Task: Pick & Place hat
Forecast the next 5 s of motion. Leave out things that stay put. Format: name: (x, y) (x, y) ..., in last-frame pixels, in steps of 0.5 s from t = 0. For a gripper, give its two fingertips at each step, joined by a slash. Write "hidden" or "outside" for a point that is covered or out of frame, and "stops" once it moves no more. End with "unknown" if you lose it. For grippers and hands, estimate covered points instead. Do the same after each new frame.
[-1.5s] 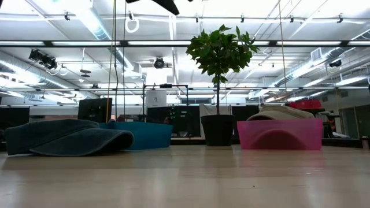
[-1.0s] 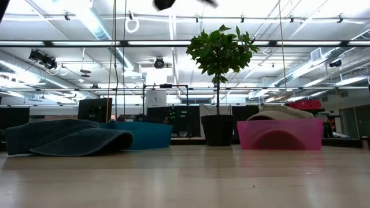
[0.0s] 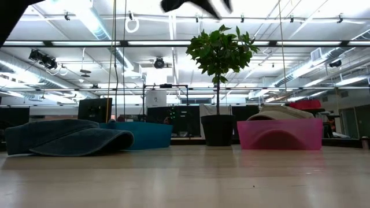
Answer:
dark blue denim cap: (69, 138) (69, 138) (69, 138) (69, 138) (69, 138) (69, 138) (63, 138) (60, 138) (64, 138) stops
robot's left gripper: (222, 19)/(232, 10) (178, 59)/(192, 54) (163, 80)/(183, 79) (141, 115)/(157, 123) (135, 119)/(147, 129) (119, 121)/(129, 132) (103, 128)/(109, 142) (96, 131)/(102, 144) (100, 138)/(100, 139) (93, 135)/(93, 135) (107, 130)/(107, 132)

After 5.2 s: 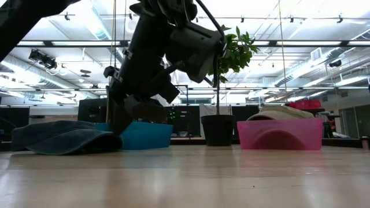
dark blue denim cap: (66, 138) (66, 138) (66, 138) (64, 138) (68, 131) (80, 113) (166, 51) (208, 1) hidden hidden hidden
robot's left gripper: (111, 128)/(113, 134) (92, 129)/(94, 150) (96, 127)/(100, 150) (89, 131)/(92, 151) (95, 130)/(95, 130) (96, 99)/(97, 99) outside outside outside outside outside

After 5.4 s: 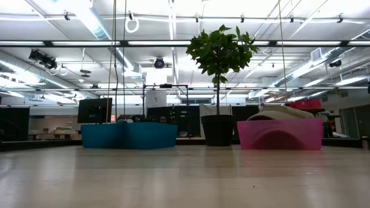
dark blue denim cap: hidden hidden hidden hidden (207, 9) (181, 13) (166, 43) (168, 65) (161, 72) (145, 84) (140, 88)
robot's right gripper: outside outside outside outside outside outside (170, 17)/(170, 17) (164, 42)/(164, 42) (159, 49)/(159, 49) (144, 63)/(144, 63) (140, 89)/(140, 89)

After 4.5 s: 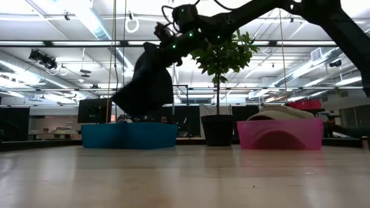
dark blue denim cap: (145, 84) (140, 88) (134, 91) (140, 108) (143, 116) (145, 117) (145, 117) (145, 119) (145, 123) (145, 119) (146, 118)
robot's right gripper: (144, 63)/(144, 63) (140, 89)/(140, 89) (138, 68)/(138, 69) (138, 84)/(138, 84) (146, 109)/(147, 109) (146, 104)/(153, 105) (145, 70)/(154, 76) (149, 82)/(149, 82) (148, 114)/(148, 114) (144, 109)/(144, 109) (162, 102)/(162, 102)

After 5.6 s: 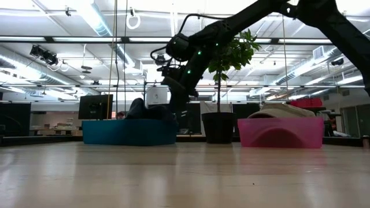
robot's right gripper: (167, 114)/(167, 114) (151, 107)/(151, 107) (158, 124)/(158, 124) (141, 86)/(141, 86) (135, 95)/(135, 95) (139, 111)/(139, 111) (137, 110)/(137, 110) (136, 67)/(136, 68) (136, 64)/(136, 64) (130, 23)/(130, 24) outside

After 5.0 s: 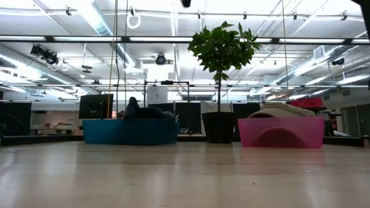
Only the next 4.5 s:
robot's left gripper: outside outside outside outside outside outside outside (79, 3)/outside (81, 17)/outside (85, 61)/(73, 46)
robot's right gripper: outside outside outside outside outside outside outside outside (280, 32)/(280, 32) (276, 63)/(276, 63)

